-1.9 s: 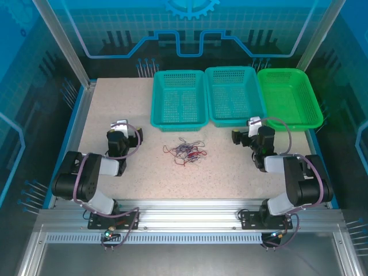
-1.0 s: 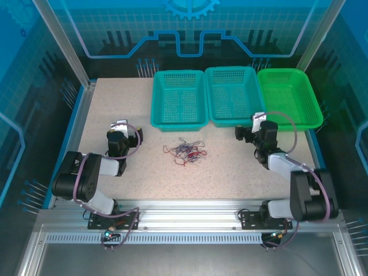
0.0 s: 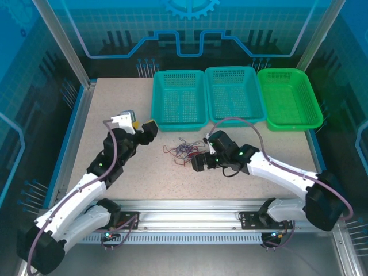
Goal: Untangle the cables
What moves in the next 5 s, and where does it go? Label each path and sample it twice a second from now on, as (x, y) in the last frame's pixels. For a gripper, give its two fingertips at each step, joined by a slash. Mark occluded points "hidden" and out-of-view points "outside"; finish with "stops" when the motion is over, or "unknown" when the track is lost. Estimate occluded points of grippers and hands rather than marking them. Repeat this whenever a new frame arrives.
black cable: (184, 150) (184, 150) (184, 150) (185, 148) (189, 149) (190, 151) (181, 150) (193, 155) (196, 154) (194, 152) (188, 149)
dark purple cable: (187, 150) (187, 150) (187, 150) (193, 149) (204, 150) (206, 151) (221, 156) (221, 157) (214, 155) (212, 154) (216, 151)
dark blue cable: (189, 150) (189, 150) (189, 150) (196, 149) (207, 149) (210, 149) hidden (221, 158) (216, 155) (214, 154) (218, 151)
red cable: (187, 155) (187, 155) (188, 155) (194, 156) (205, 159) (208, 160) (223, 164) (221, 165) (213, 163) (212, 160) (216, 157)
robot's left gripper: (139, 122)/(153, 121) (164, 154)/(173, 147) (175, 149)/(177, 147) (170, 147)/(171, 147) (146, 141)/(146, 141) (152, 147)/(152, 146) (124, 152)/(125, 151) (137, 155)/(149, 149) (180, 148)/(192, 160) (194, 151)/(194, 152) (178, 136)/(179, 136)
robot's right gripper: (195, 163)/(214, 158) (188, 158)/(206, 155) (185, 159)/(204, 156) (193, 154)/(194, 154) (222, 157)/(227, 158) (185, 149)/(197, 144) (215, 151)/(216, 151) (210, 151)/(211, 151) (203, 145)/(203, 145) (200, 146)/(200, 146) (224, 149)/(227, 149)

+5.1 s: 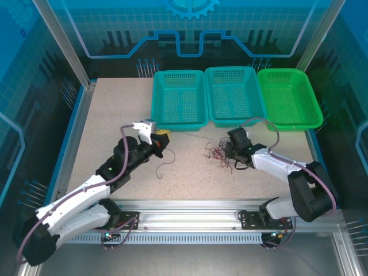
black cable: (183, 148) (178, 142) (169, 142) (159, 141) (149, 141) (145, 141) (142, 141) (140, 144) (140, 147) (142, 148) (144, 148)
dark purple cable: (221, 149) (216, 148) (213, 148) (222, 149) (232, 150) (229, 152) (223, 154) (221, 155) (224, 153) (221, 153) (219, 153)
dark blue cable: (224, 149) (219, 148) (215, 149) (225, 149) (235, 150) (231, 151) (224, 152) (222, 152) (225, 149) (222, 148) (219, 147)
red cable: (220, 155) (220, 155) (220, 156) (231, 159) (243, 162) (247, 164) (249, 166) stops
robot's left gripper: (169, 132)/(169, 132) (151, 133)/(151, 133) (156, 127)/(156, 127) (112, 126)/(112, 126) (94, 126)/(95, 126) (84, 125)/(84, 125) (94, 124)/(94, 124) (88, 127)/(89, 126) (82, 143)/(82, 142) (91, 140)/(91, 139) (87, 146)/(89, 142)
robot's right gripper: (230, 149)/(233, 150) (239, 147)/(245, 150) (192, 150)/(206, 144) (220, 149)/(225, 149) (232, 148)/(239, 150) (252, 148)/(257, 152) (204, 143)/(217, 140) (208, 148)/(211, 147) (253, 147)/(253, 147) (208, 141)/(222, 140) (217, 145)/(217, 145)

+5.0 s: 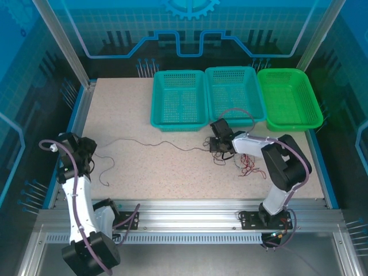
black cable: (144, 148) (144, 151) (144, 155) (143, 156) (135, 149) (147, 149) (153, 147) (153, 146) (153, 146) (157, 129) (172, 113)
dark purple cable: (219, 153) (216, 150) (213, 148) (218, 146) (232, 153) stops
dark blue cable: (219, 147) (214, 143) (209, 138) (216, 136) (230, 142) (232, 145) (231, 145) (228, 144) stops
robot's left gripper: (87, 146)/(89, 142) (134, 127)/(144, 127) (185, 142)/(195, 160) (194, 137)/(194, 137) (168, 115)/(169, 116) (167, 60)/(167, 60) (166, 83)/(177, 83) (151, 135)/(163, 135) (155, 145)/(161, 145) (161, 100)/(161, 100) (173, 74)/(173, 74)
robot's right gripper: (217, 145)/(217, 145) (214, 135)/(214, 135) (209, 133)/(209, 133) (211, 132)/(211, 132) (241, 146)/(241, 146) (234, 145)/(235, 145) (234, 147)/(234, 147) (230, 144)/(230, 144) (230, 144)/(230, 144) (231, 143)/(231, 143) (233, 141)/(233, 141)

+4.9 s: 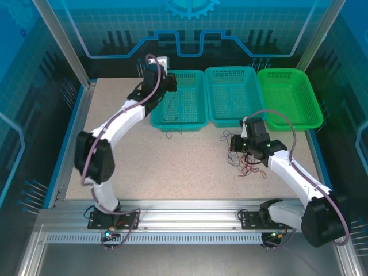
black cable: (171, 113) (177, 115) (179, 116) (179, 114) (179, 109) (179, 105) stops
dark purple cable: (233, 155) (233, 156) (232, 156) (232, 156) (233, 156) (233, 156) (228, 151) (219, 150) (221, 150) (223, 150) (219, 148)
dark blue cable: (229, 141) (229, 142) (228, 143) (229, 143) (229, 142) (229, 142) (222, 139) (212, 135) (215, 136) (218, 136) (213, 134)
robot's left gripper: (171, 76)/(171, 76) (167, 84)/(178, 83) (180, 126)/(191, 129) (178, 137)/(188, 138) (183, 130)/(184, 130) (179, 88)/(180, 88) (177, 99)/(189, 101) (196, 132)/(205, 138) (199, 130)/(199, 130) (185, 126)/(185, 126) (202, 134)/(206, 135)
robot's right gripper: (233, 142)/(233, 142) (234, 142)/(234, 142) (231, 144)/(232, 144) (232, 142)/(232, 142) (233, 142)/(233, 142) (233, 142)/(233, 142) (227, 138)/(228, 138) (214, 135)/(214, 135) (207, 140)/(207, 140) (223, 137)/(224, 137) (214, 134)/(215, 134)

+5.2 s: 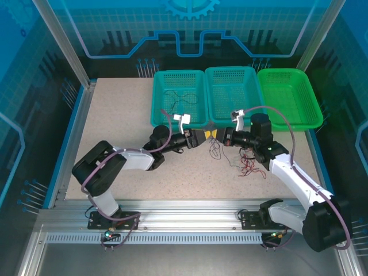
dark purple cable: (217, 148) (220, 143) (207, 138) (194, 140) (188, 139) (183, 139) (175, 131) (166, 122) (156, 113) (169, 108) (182, 103)
dark blue cable: (211, 133) (217, 136) (226, 133) (222, 137) (218, 145) (216, 147) (223, 144) (231, 140) (239, 136) stops
red cable: (249, 165) (250, 166) (250, 164) (250, 164) (250, 165) (250, 165) (252, 167) (254, 170) (256, 172) (256, 172) (253, 171)
robot's left gripper: (206, 132)/(210, 133) (203, 126)/(203, 126) (175, 125)/(175, 125) (168, 131)/(168, 131) (170, 131)/(170, 131) (164, 130)/(165, 130) (124, 125)/(124, 125) (127, 130)/(127, 130) (138, 70)/(138, 70) (159, 68)/(159, 68) (165, 90)/(175, 88)
robot's right gripper: (213, 133)/(213, 133) (221, 133)/(221, 133) (245, 139)/(246, 139) (254, 137)/(254, 137) (213, 147)/(223, 146) (199, 159)/(210, 153) (234, 149)/(234, 149) (243, 148)/(243, 148) (237, 148)/(237, 148) stops

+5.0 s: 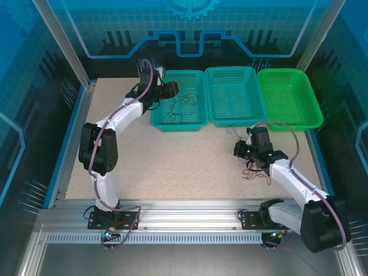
dark blue cable: (237, 136) (216, 139) (193, 141) (190, 141) (179, 138) (143, 125) (131, 134) (136, 125) (177, 106) (177, 109) (179, 109)
red cable: (255, 171) (226, 170) (202, 172) (201, 173) (205, 171) (222, 165) (231, 164) stops
robot's left gripper: (165, 90)/(175, 88) (172, 98)/(184, 103) (181, 133)/(190, 149) (189, 136)/(189, 136) (183, 136)/(183, 136) (131, 122)/(131, 122) (119, 127)/(119, 127) (137, 103)/(137, 103) (160, 70)/(161, 70) (170, 86)/(172, 86) (160, 78)/(172, 79)
robot's right gripper: (237, 147)/(237, 147) (223, 145)/(223, 145) (196, 149)/(196, 149) (193, 149)/(194, 148) (194, 153)/(201, 150) (220, 150)/(227, 150) (234, 147)/(243, 151) (227, 130)/(241, 133) (222, 132)/(236, 132) (223, 135)/(237, 135) (224, 134)/(239, 136)

